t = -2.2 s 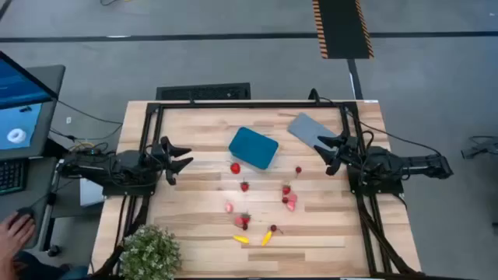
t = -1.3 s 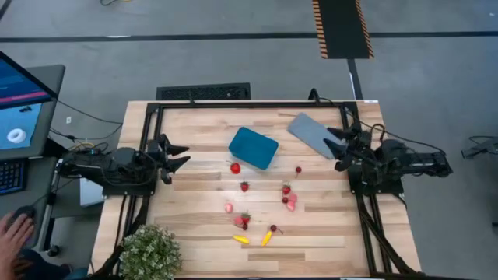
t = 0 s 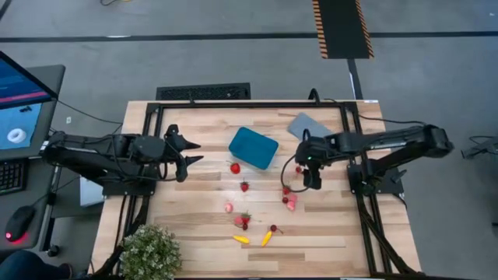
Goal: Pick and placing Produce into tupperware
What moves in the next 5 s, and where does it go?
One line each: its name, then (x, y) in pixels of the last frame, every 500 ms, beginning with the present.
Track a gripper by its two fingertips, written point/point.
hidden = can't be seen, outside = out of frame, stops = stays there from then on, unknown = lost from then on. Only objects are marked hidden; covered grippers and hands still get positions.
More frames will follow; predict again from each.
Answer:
dark red cherry: (298, 170) (298, 170) (297, 170) (292, 172) (286, 174) (283, 175) (283, 176) (283, 177) (283, 179) hidden hidden
robot's right gripper: (302, 174)/(303, 164) (300, 174)/(301, 164) (295, 173)/(296, 164) (297, 176)/(299, 167) (291, 178)/(292, 169) (289, 180)/(288, 171) (284, 177)/(283, 168) (282, 182)/(281, 173) (282, 182)/(281, 175) (283, 180)/(282, 178) (273, 179)/(273, 176)

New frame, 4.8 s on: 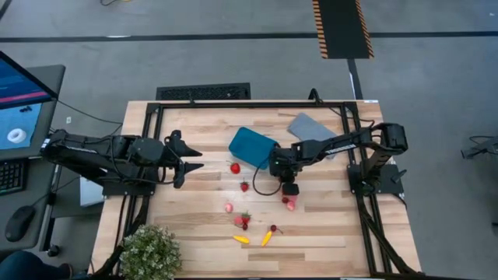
dark red cherry: hidden hidden (269, 164) (291, 160) (276, 160) (268, 145) hidden hidden hidden hidden hidden
robot's right gripper: (279, 181)/(279, 178) (264, 174)/(264, 171) (265, 169)/(264, 166) (296, 160)/(292, 158) (275, 164)/(273, 162) (263, 145)/(263, 141) (260, 142)/(260, 139) (257, 145)/(258, 142) (256, 151)/(257, 148) stops

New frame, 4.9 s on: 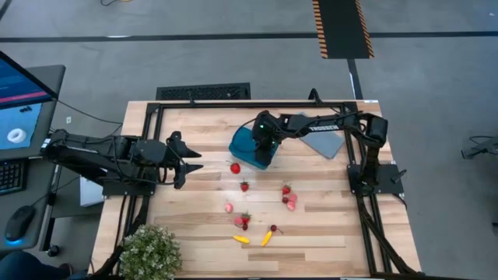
robot's left gripper: (202, 156)/(204, 166) (202, 156)/(204, 166) (202, 156)/(203, 166) (216, 183)/(216, 192) (226, 201)/(225, 209) (229, 205)/(229, 213) (228, 201)/(228, 209) (231, 206)/(231, 215) (231, 208)/(231, 214) (234, 209)/(234, 215) (245, 206)/(244, 213)
robot's right gripper: (255, 153)/(256, 145) (254, 162)/(256, 151) (258, 185)/(258, 171) (272, 201)/(274, 185) (278, 206)/(280, 190) (279, 210)/(281, 193) stops

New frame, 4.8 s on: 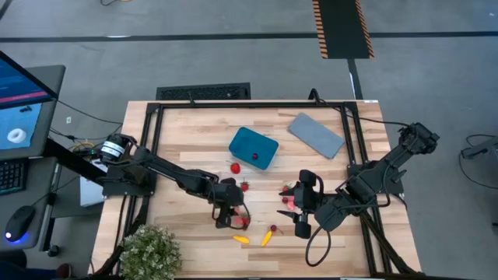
small pink peach: (236, 210) hidden hidden hidden (248, 124) hidden hidden hidden (254, 146) stops
robot's left gripper: (239, 208)/(238, 213) (250, 199)/(249, 205) (244, 159)/(242, 166) (250, 139)/(251, 146) (249, 125)/(252, 131) (252, 136)/(255, 141) (253, 145)/(255, 149) (252, 142)/(256, 149) (244, 149)/(248, 159) (250, 140)/(252, 151) (243, 152)/(246, 166)
robot's right gripper: (278, 211)/(280, 194) (282, 210)/(284, 193) (283, 209)/(285, 192) (283, 209)/(285, 192) (283, 209)/(285, 192) (282, 209)/(285, 192) (282, 210)/(285, 193) (282, 210)/(285, 194) (283, 207)/(286, 191) (284, 200)/(287, 185) (282, 197)/(285, 182)

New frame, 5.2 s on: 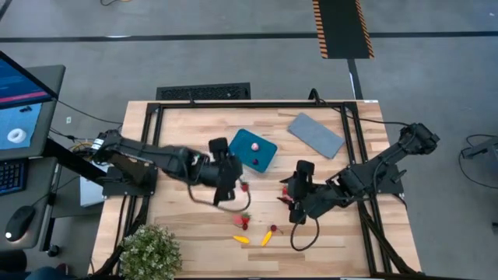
small pink peach: (254, 147) (254, 147) (254, 147) (254, 147) (254, 147) (256, 147) (254, 145) hidden hidden hidden (240, 162)
robot's left gripper: (237, 160)/(240, 174) (231, 187)/(231, 202) (221, 193)/(221, 208) stops
robot's right gripper: (276, 196)/(279, 180) (258, 182)/(260, 167) (255, 188)/(256, 174) (246, 198)/(245, 185) (244, 190)/(244, 178) (244, 193)/(244, 181) (245, 195)/(245, 184) (247, 194)/(246, 190) (249, 196)/(248, 186) (256, 197)/(255, 186) (257, 197)/(256, 189)

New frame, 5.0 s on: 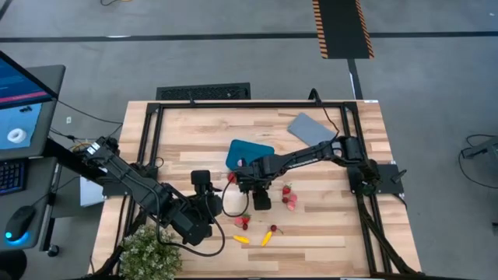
robot's left gripper: (222, 191)/(222, 206) (222, 191)/(222, 206) (221, 191)/(222, 206) (221, 191)/(221, 206) (221, 191)/(221, 206) (221, 191)/(221, 206) (221, 191)/(222, 206) (221, 191)/(222, 206) (221, 192)/(221, 207) (215, 174)/(217, 189) (189, 150)/(192, 167)
robot's right gripper: (257, 197)/(256, 189) (258, 197)/(257, 192) (257, 198)/(256, 193) (260, 199)/(260, 195) (268, 198)/(267, 192) (277, 201)/(275, 189) (282, 200)/(280, 191) (278, 202)/(277, 193) (276, 201)/(275, 193) (266, 192)/(264, 182) (259, 167)/(259, 162)

